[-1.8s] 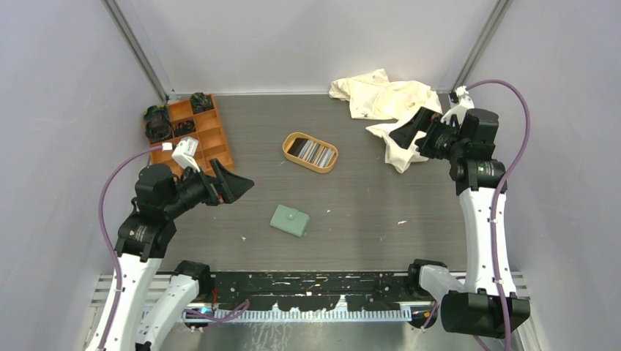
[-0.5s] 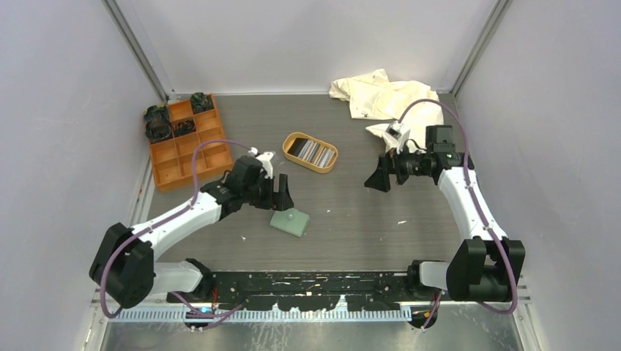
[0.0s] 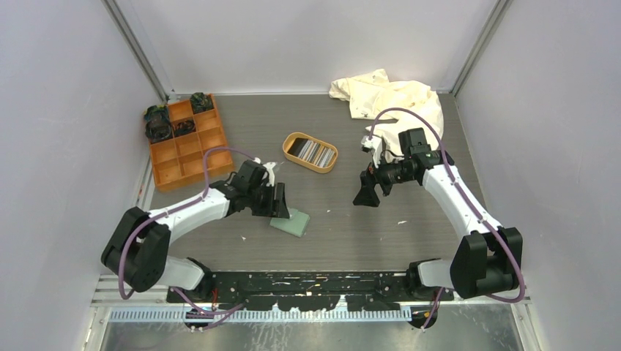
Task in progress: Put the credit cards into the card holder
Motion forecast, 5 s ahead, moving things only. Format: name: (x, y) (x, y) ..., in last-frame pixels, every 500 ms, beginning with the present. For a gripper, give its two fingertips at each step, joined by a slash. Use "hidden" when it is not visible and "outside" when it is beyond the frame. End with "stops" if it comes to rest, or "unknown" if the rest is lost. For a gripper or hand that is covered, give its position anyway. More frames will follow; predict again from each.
green card holder: (290, 220) (290, 220) (292, 221) (305, 224) (322, 230) (331, 234) (334, 235) (334, 235) (340, 215) (346, 193) (343, 201)
robot's left gripper: (275, 215)/(288, 216) (271, 215)/(285, 215) (273, 219)/(284, 219) (288, 218)/(289, 218) (311, 230)/(312, 230) (318, 231)/(319, 231) (319, 232)/(320, 232) (320, 232)/(320, 232) (314, 224)/(319, 224) (300, 209)/(312, 207) (311, 214)/(324, 209)
robot's right gripper: (354, 202)/(362, 184) (349, 208)/(355, 189) (347, 214)/(350, 194) (345, 223)/(345, 205) (338, 237)/(335, 226) (335, 238)/(331, 224) (334, 233)/(332, 226) (335, 225)/(335, 225) (340, 205)/(340, 205) (350, 177)/(350, 177) (353, 178)/(354, 178)

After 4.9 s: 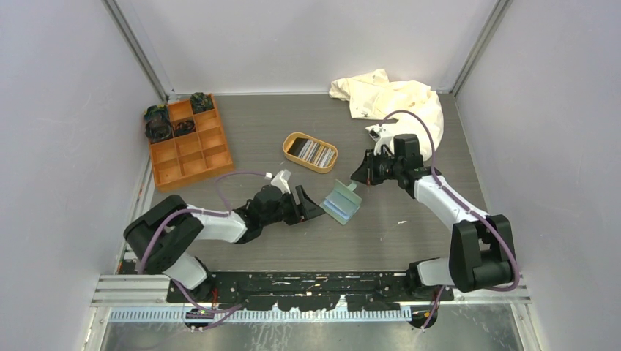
robot's left gripper: (311, 214)/(323, 210) (316, 212)/(326, 208) (323, 208)/(328, 206) (323, 207)/(324, 207) (322, 199)/(324, 199) (316, 207)/(323, 207) (317, 214)/(325, 212) (327, 206)/(333, 204) (332, 204)/(337, 203) (330, 208)/(336, 207) (334, 208)/(340, 207)
robot's right gripper: (352, 177)/(353, 177) (363, 184)/(363, 184) (374, 193)/(375, 192) (381, 177)/(394, 171) (345, 201)/(347, 198) (365, 201)/(368, 199) stops

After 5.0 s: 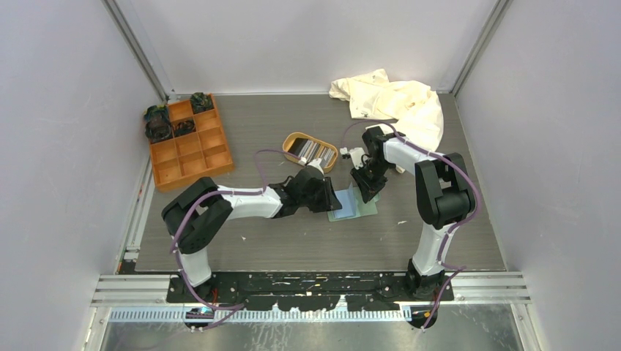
green card holder: (350, 204) (350, 204) (350, 204) (358, 200) (366, 197) (369, 195) (366, 196) (363, 198) (362, 199) (359, 199) (352, 199)
robot's left gripper: (335, 207)/(341, 206) (334, 208)/(341, 207) (339, 207)/(345, 206) (346, 202)/(353, 201) (357, 196)/(362, 195) (360, 192)/(365, 191) (344, 194)/(350, 193) (332, 199)/(338, 199) (328, 183)/(338, 183) (322, 192)/(334, 193) (318, 198)/(329, 199)
robot's right gripper: (365, 202)/(367, 201) (365, 202)/(367, 201) (365, 202)/(367, 201) (370, 192)/(376, 189) (369, 197)/(374, 195) (373, 202)/(378, 200) (368, 205)/(373, 204) (354, 211)/(358, 211) (367, 196)/(374, 192) (381, 202)/(393, 198) (378, 205)/(380, 205)

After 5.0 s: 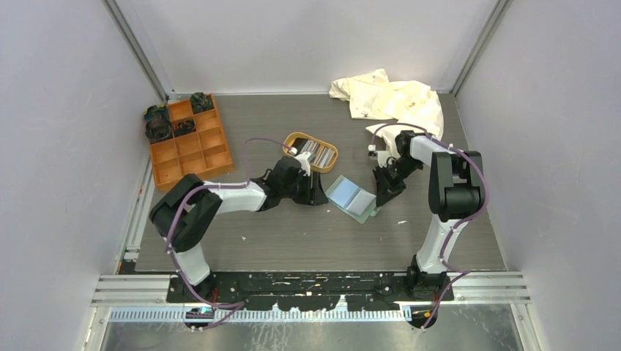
green card holder: (351, 199) (334, 207) (326, 214) (324, 215) (324, 215) (324, 215) (326, 217) (331, 220) (332, 220) (335, 221) (337, 222)
robot's left gripper: (317, 198)/(327, 200) (307, 203)/(317, 206) (299, 207)/(315, 212) (307, 212)/(324, 216) (303, 212)/(321, 216) (303, 213)/(321, 217) (306, 214)/(321, 218) (311, 216)/(323, 219) (318, 214)/(329, 216) (325, 218)/(336, 221) (338, 220)/(350, 223)
robot's right gripper: (377, 205)/(379, 205) (359, 213)/(360, 212) (353, 212)/(354, 211) stops

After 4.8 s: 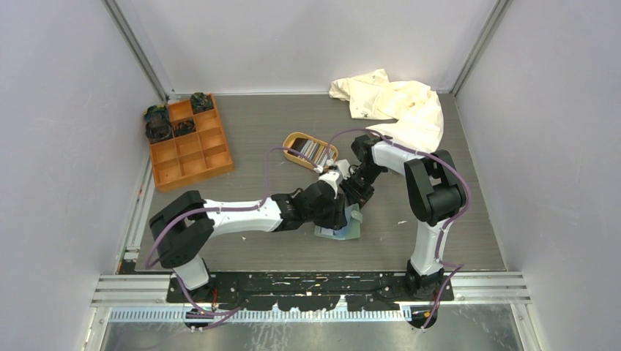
green card holder: (338, 222) (336, 223) (334, 224) (333, 224) (334, 224) (334, 224) (332, 222) (329, 220) (328, 218) stops
robot's left gripper: (335, 219)/(346, 223) (341, 223)/(352, 226) (335, 224)/(347, 227) (326, 223)/(341, 226) (320, 222)/(334, 224) (322, 223)/(334, 223) (328, 223)/(333, 223) (315, 210)/(316, 210) (327, 220)/(340, 225) (327, 222)/(340, 226) (318, 215)/(331, 218)
robot's right gripper: (352, 214)/(354, 213) (352, 214)/(354, 213) (353, 210)/(356, 208) (353, 210)/(355, 208) (353, 210)/(355, 208) (353, 210)/(355, 209) (351, 210)/(353, 209) (348, 205)/(351, 204) (352, 198)/(355, 196) (339, 201)/(341, 200) (334, 211)/(336, 210)

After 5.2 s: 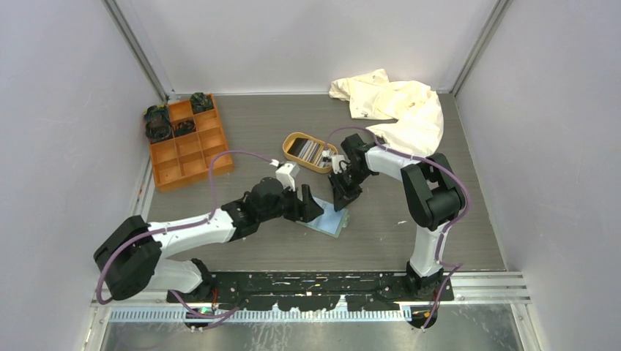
robot's left gripper: (306, 206)/(322, 209) (298, 218)/(313, 219) (302, 215)/(316, 216) (314, 214)/(327, 214) (327, 218)/(339, 219) (330, 220)/(342, 222) (327, 209)/(338, 211) (321, 219)/(332, 220) (330, 221)/(340, 223) (340, 229)/(350, 231) (342, 228)/(352, 230)
robot's right gripper: (336, 210)/(338, 209) (337, 211)/(339, 210) (337, 211)/(339, 210) (336, 212)/(339, 211) (340, 199)/(342, 199) (335, 208)/(338, 208) (339, 212)/(341, 211) (338, 214)/(341, 214) (338, 212)/(340, 211) (346, 195)/(349, 193) (343, 213)/(346, 212)

